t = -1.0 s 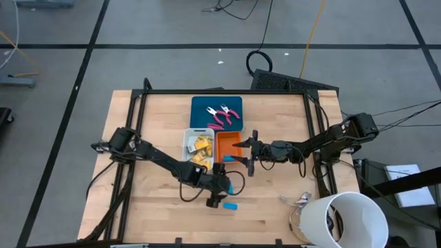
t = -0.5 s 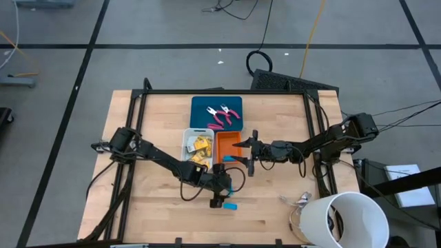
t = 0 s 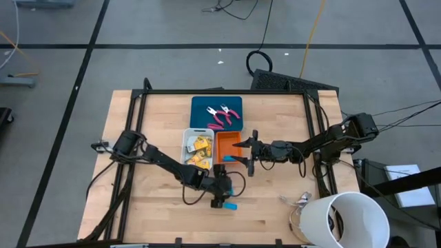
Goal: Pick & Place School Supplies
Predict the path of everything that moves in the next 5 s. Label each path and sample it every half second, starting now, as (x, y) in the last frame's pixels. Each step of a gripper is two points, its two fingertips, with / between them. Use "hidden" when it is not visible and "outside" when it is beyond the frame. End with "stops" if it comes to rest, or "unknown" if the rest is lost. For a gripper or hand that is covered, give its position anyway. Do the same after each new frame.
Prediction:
blue eraser: (230, 189) (230, 190) (231, 190) (232, 185) (232, 185) (231, 173) (230, 162) hidden hidden hidden (223, 152)
robot's left gripper: (231, 180)/(230, 195) (230, 180)/(230, 194) (230, 184)/(230, 193) (230, 185)/(230, 188) (230, 185)/(230, 186) (232, 185)/(232, 186) (228, 166)/(228, 167) (229, 152)/(229, 153) (229, 149)/(230, 154) (227, 155)/(228, 162) (225, 192)/(222, 201)

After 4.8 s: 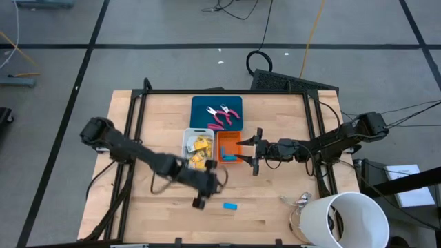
blue eraser: (230, 206) (230, 206) (230, 206) (229, 191) (227, 176) (226, 163) (227, 153) stops
robot's left gripper: (224, 184)/(222, 190) (229, 201)/(224, 214) (231, 197)/(228, 208) (229, 201)/(228, 205) (229, 191)/(228, 195) (225, 158)/(225, 161) (227, 148)/(228, 153) (224, 144)/(227, 155) (204, 150)/(201, 165) (176, 149)/(174, 163) (172, 145)/(171, 159)
robot's right gripper: (235, 154)/(236, 144) (235, 154)/(236, 144) (235, 154)/(236, 144) (235, 154)/(236, 144) (235, 154)/(236, 144) (235, 154)/(236, 144) (235, 155)/(236, 145) (235, 155)/(236, 145) (249, 154)/(249, 144) (272, 165)/(270, 154) (279, 167)/(276, 156)

